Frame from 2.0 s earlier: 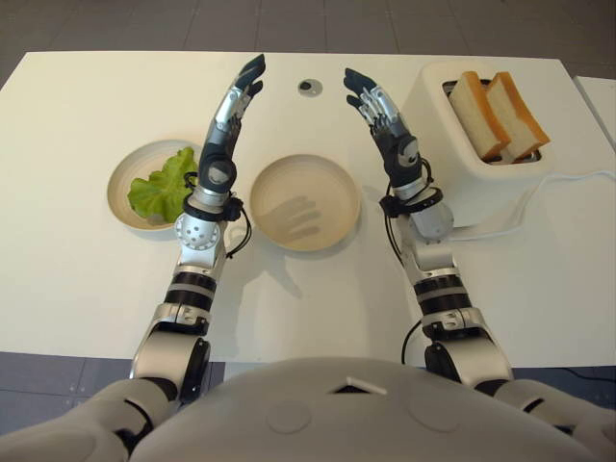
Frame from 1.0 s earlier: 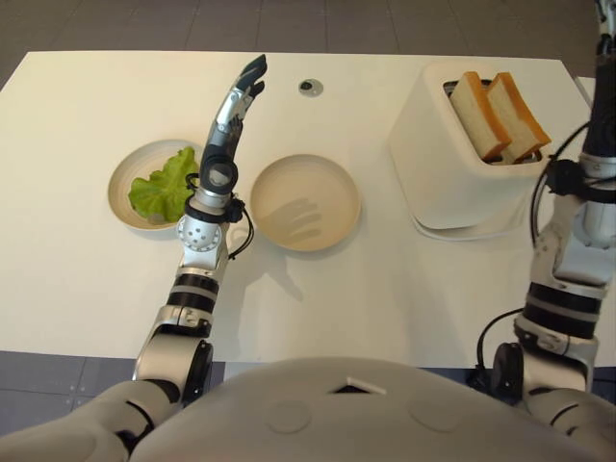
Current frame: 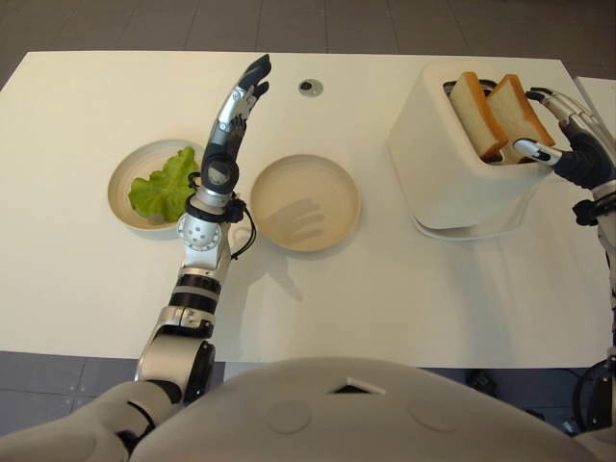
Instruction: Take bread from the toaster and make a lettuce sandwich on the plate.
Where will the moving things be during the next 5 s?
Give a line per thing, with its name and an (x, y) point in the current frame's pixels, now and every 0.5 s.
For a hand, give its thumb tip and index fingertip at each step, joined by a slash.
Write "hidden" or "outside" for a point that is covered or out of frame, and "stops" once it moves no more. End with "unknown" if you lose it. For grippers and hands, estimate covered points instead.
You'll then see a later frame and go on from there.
white bread slice: (513, 122) (518, 117) (552, 42) (408, 110) (304, 182) (305, 193) (305, 199) (306, 201) (306, 201) (312, 198) (311, 199)
green lettuce leaf: (166, 187) (166, 187) (166, 187) (166, 187) (171, 186) (177, 184) (199, 179) (232, 173) (299, 167) (325, 186) (303, 154)
left robot hand: (220, 172)/(268, 55) (220, 174)/(268, 58) (204, 173)/(226, 47) (197, 196)/(197, 120) (194, 208)/(191, 174) (191, 202)/(193, 180) (203, 189)/(207, 174) (224, 172)/(229, 160) (288, 163)/(294, 148) (321, 185)/(326, 171) (300, 143)/(305, 130)
right robot hand: (515, 144)/(526, 94) (518, 144)/(539, 111) outside (331, 176)/(334, 150) (335, 178)/(333, 157) (342, 181)/(332, 168) (353, 171)/(339, 140) (367, 153)/(352, 87) (374, 147)/(358, 76) stops

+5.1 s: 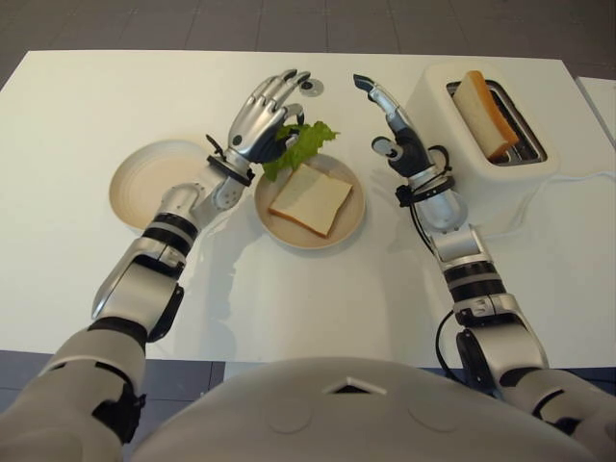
white bread slice: (311, 199) (311, 198) (300, 203) stops
white bread slice: (482, 118) (483, 118) (483, 118) (485, 118) (482, 119) (481, 119) (481, 120) (480, 120) (485, 118) (478, 112) (489, 108)
green lettuce leaf: (298, 148) (314, 179) (310, 192) (307, 202) (305, 203) stops
left robot hand: (296, 135)/(301, 121) (319, 178)/(323, 167) (327, 212)/(337, 176) (335, 218)/(349, 144) (240, 187)/(273, 63) (215, 181)/(252, 40) (230, 191)/(270, 54) (245, 189)/(279, 61) (250, 184)/(279, 64) stops
right robot hand: (373, 143)/(354, 77) (374, 143)/(355, 77) (374, 143)/(355, 79) (373, 144)/(353, 81) (534, 140)/(467, 26) (556, 132)/(526, 53) (501, 149)/(500, 95) (480, 140)/(479, 82) (490, 130)/(498, 74) (479, 120)/(485, 80) (505, 72)/(516, 63)

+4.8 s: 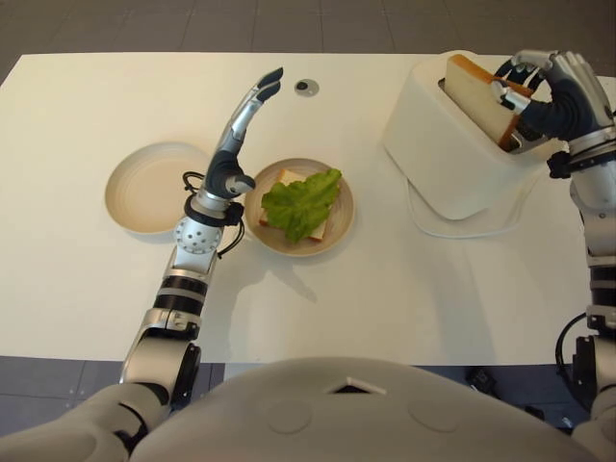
white bread slice: (483, 105) (498, 113) (494, 113) (504, 97) (516, 74) (428, 100) (346, 144) (324, 164) (303, 184) stops
left robot hand: (254, 185)/(282, 68) (255, 183)/(283, 66) (258, 185)/(287, 68) (260, 186)/(289, 70) (263, 187)/(292, 72) (211, 178)/(256, 52) (195, 188)/(249, 67) (255, 230)/(299, 142) (315, 272)/(348, 218) (278, 207)/(306, 134) (314, 344)/(321, 339)
right robot hand: (494, 86)/(498, 74) (523, 51)/(544, 47) (520, 93)/(513, 89) (526, 82)/(530, 67) (536, 67)/(550, 42) (446, 90)/(454, 69) (363, 128)/(366, 110) (351, 150)/(354, 136) (340, 172)/(341, 162) (357, 119)/(364, 115) (348, 322)/(342, 318)

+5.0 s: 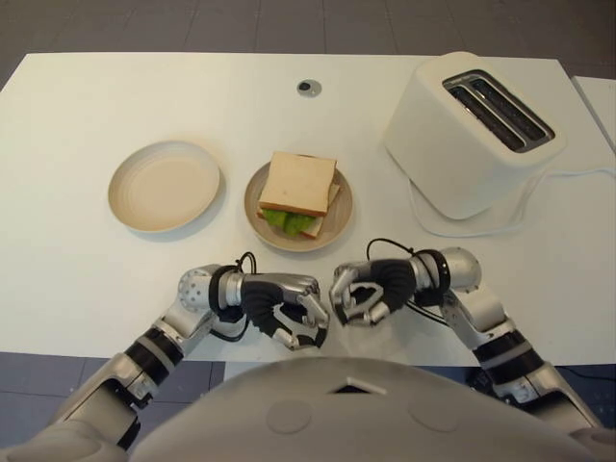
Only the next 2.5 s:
white bread slice: (298, 201) (299, 168) (299, 153) stops
white bread slice: (298, 184) (302, 149) (303, 133) stops
green lettuce leaf: (297, 200) (297, 163) (296, 145) stops
round beige plate: (298, 203) (298, 165) (297, 147) stops
left robot hand: (314, 344)/(321, 339) (300, 257)/(313, 221) (211, 197)/(281, 118) (189, 176)/(223, 39) (202, 177)/(239, 49) (212, 180)/(253, 58)
right robot hand: (348, 322)/(342, 318) (323, 255)/(317, 247) (392, 164)/(361, 149) (475, 134)/(421, 15) (459, 141)/(406, 25) (453, 142)/(401, 29)

